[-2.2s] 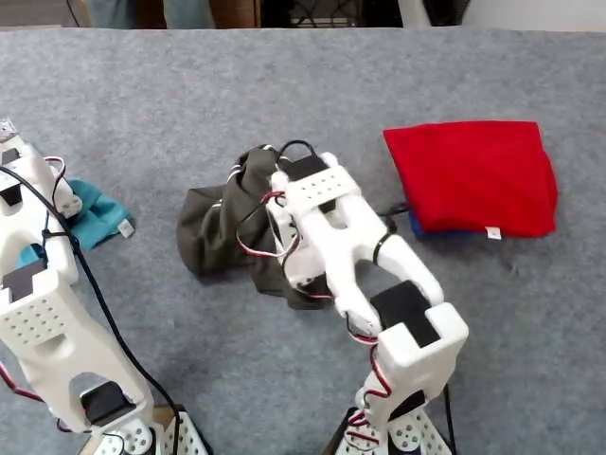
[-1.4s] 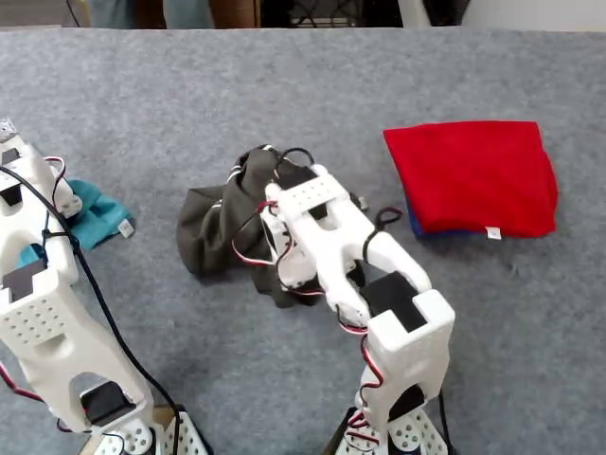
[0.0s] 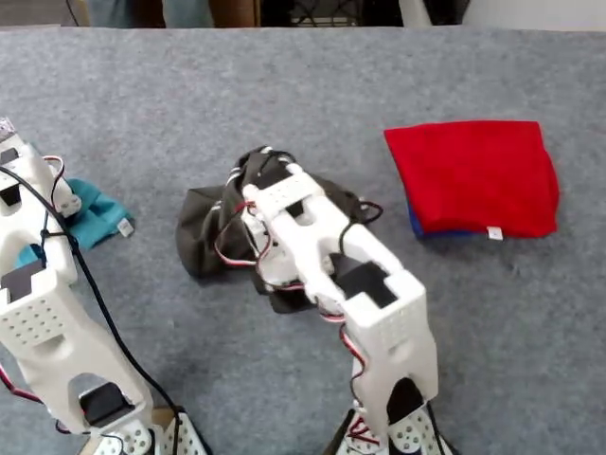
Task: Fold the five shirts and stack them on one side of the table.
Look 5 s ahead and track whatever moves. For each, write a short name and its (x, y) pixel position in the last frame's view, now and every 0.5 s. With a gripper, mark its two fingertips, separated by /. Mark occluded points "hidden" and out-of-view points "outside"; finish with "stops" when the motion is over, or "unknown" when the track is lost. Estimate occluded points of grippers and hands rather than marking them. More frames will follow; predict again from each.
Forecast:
dark olive printed shirt: (269, 227) (269, 226) (269, 225) (269, 225) (269, 225) (269, 221) (301, 203) (329, 188) (339, 178) (348, 168) (350, 166)
left gripper: (62, 207)/(55, 209) (62, 207)/(55, 209) (62, 207)/(55, 209) (62, 207)/(55, 209) (62, 207)/(55, 209) (62, 207)/(55, 209) (88, 193)/(80, 195) (122, 184)/(115, 184) (192, 193)/(189, 188) (262, 203)/(264, 193) (258, 203)/(262, 186)
right gripper: (286, 282)/(302, 263) (287, 279)/(300, 264) (288, 276)/(298, 265) (289, 273)/(295, 266) (289, 271)/(294, 265) (322, 241)/(328, 235) (399, 175)/(404, 169) (462, 116)/(467, 109) (472, 80)/(477, 73) (481, 44)/(487, 37) (485, 35)/(490, 29)

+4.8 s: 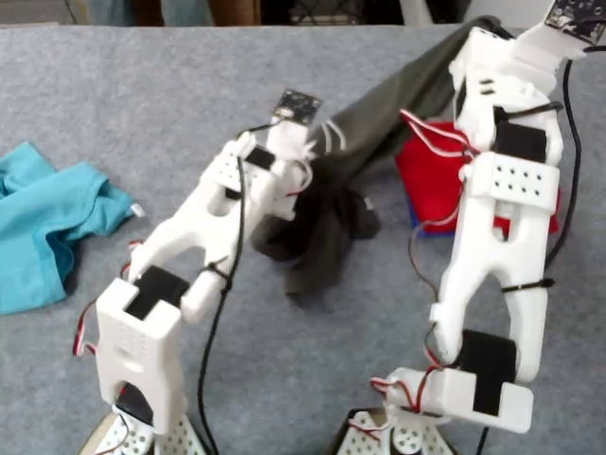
dark olive printed shirt: (350, 166) (350, 166) (350, 166) (350, 166) (350, 165) (342, 164) (317, 154) (248, 121) (244, 191) (241, 242) (223, 176)
left gripper: (275, 209)/(278, 193) (234, 194)/(237, 175) (224, 197)/(239, 178) (247, 213)/(263, 194) (262, 208)/(270, 200) (231, 172)/(235, 166) (181, 126)/(184, 120) (69, 66)/(72, 58) outside (0, 188)/(0, 178) (56, 98)/(54, 90)
right gripper: (484, 35)/(490, 28) (486, 36)/(491, 29) (483, 35)/(489, 28) (482, 34)/(487, 28) (481, 34)/(487, 27) (480, 34)/(486, 27) (454, 34)/(460, 27) outside outside outside outside

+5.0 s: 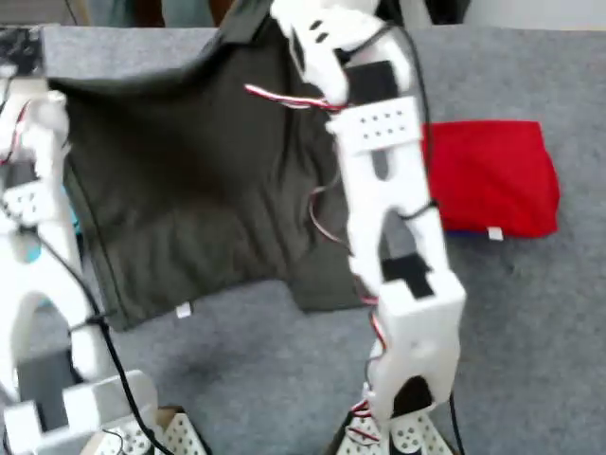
dark olive printed shirt: (223, 176) (233, 194) (240, 211) (241, 220) (240, 224) stops
turquoise shirt: (49, 224) (49, 224) (49, 224) (49, 224) (49, 224) (49, 224) (49, 224) (49, 224) (37, 214) (23, 201) (19, 196)
left gripper: (56, 98)/(54, 90) (87, 138)/(86, 131) (118, 229)/(117, 222) (126, 275)/(127, 267) (121, 290)/(123, 282) (106, 312)/(110, 295) (37, 297)/(31, 282) (32, 281)/(19, 263) outside outside outside
right gripper: outside (310, 19)/(312, 11) (343, 126)/(343, 118) (363, 193)/(363, 185) (375, 234)/(374, 225) (382, 263)/(380, 247) (384, 234)/(378, 215) (355, 227)/(347, 210) (347, 227)/(338, 210) (347, 226)/(338, 209) (345, 216)/(337, 199)

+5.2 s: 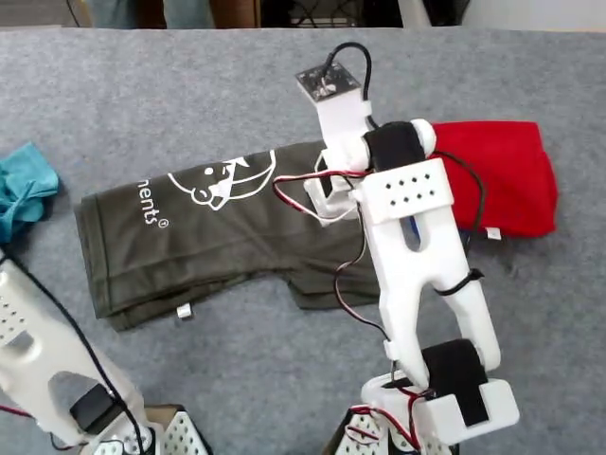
left gripper: outside (4, 225)/(0, 216) (9, 182)/(2, 171) (77, 185)/(70, 176) (111, 200)/(104, 193) (106, 215)/(99, 209) (104, 209)/(99, 202) stops
right gripper: (344, 210)/(336, 193) (340, 156)/(332, 140) (336, 167)/(324, 152) (335, 167)/(322, 153) (337, 158)/(327, 146) (339, 165)/(330, 155) (351, 170)/(341, 162) (362, 222)/(346, 219) (373, 275)/(351, 276) (371, 299)/(339, 303) (369, 307)/(338, 310)

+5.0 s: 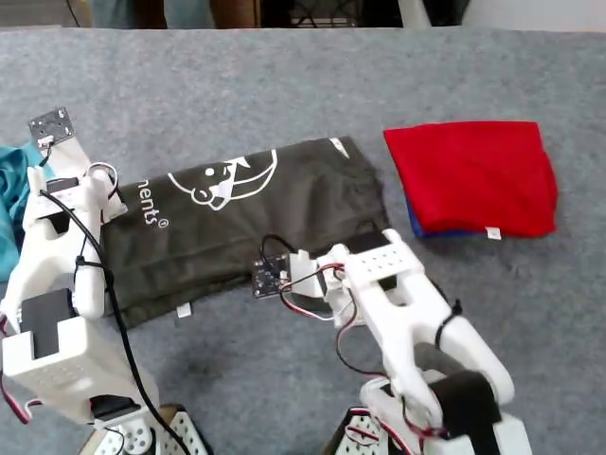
right gripper: (369, 307)/(338, 310) (369, 293)/(338, 296) (367, 285)/(339, 289) (368, 277)/(339, 282) (370, 280)/(339, 285) (363, 288)/(330, 293) (363, 280)/(331, 283) (358, 279)/(327, 282) (359, 272)/(328, 275) (356, 273)/(326, 279) (352, 273)/(325, 282)

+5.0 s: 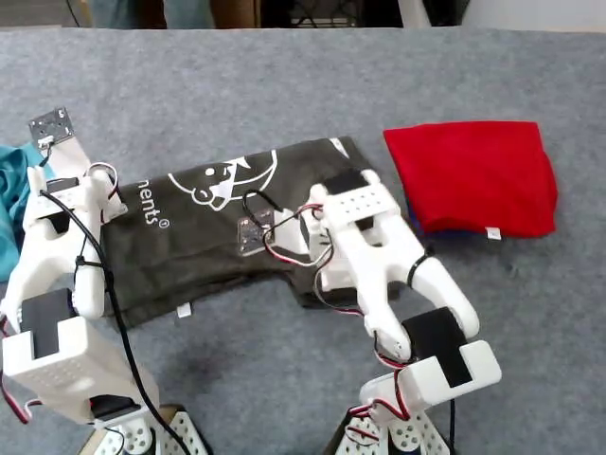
dark olive printed shirt: (240, 227) (240, 227) (240, 227) (240, 227) (240, 227) (240, 227) (237, 225) (233, 222) (228, 219) stops
right gripper: (352, 273)/(325, 282) (354, 281)/(328, 289) (359, 301)/(330, 308) (352, 293)/(325, 297) (341, 293)/(328, 295) (338, 291)/(330, 292) (336, 266)/(329, 267) (330, 232)/(322, 234) (319, 200)/(312, 202) (333, 171)/(315, 173) (347, 142)/(328, 140)

